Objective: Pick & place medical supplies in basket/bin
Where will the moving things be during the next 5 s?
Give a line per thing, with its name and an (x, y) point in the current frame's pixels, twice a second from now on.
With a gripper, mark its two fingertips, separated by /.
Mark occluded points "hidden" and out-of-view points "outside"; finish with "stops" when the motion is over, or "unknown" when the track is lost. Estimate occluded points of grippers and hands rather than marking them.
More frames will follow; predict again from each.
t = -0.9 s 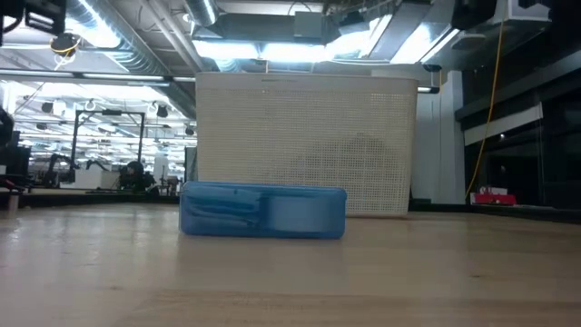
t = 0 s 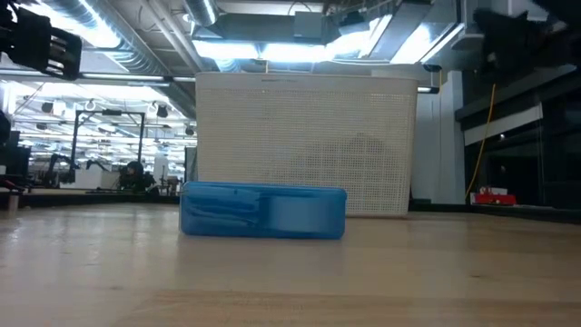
left gripper: (76, 79)/(77, 62) (64, 76)/(71, 53) (49, 78)/(54, 56) (29, 77)/(35, 55) (31, 74)/(35, 53) (33, 74)/(37, 52) stops
right gripper: (479, 78)/(496, 84) (481, 109)/(488, 127) (478, 113)/(481, 134) (501, 64)/(527, 80) (510, 78)/(537, 93) (512, 78)/(540, 92) (514, 77)/(543, 91) stops

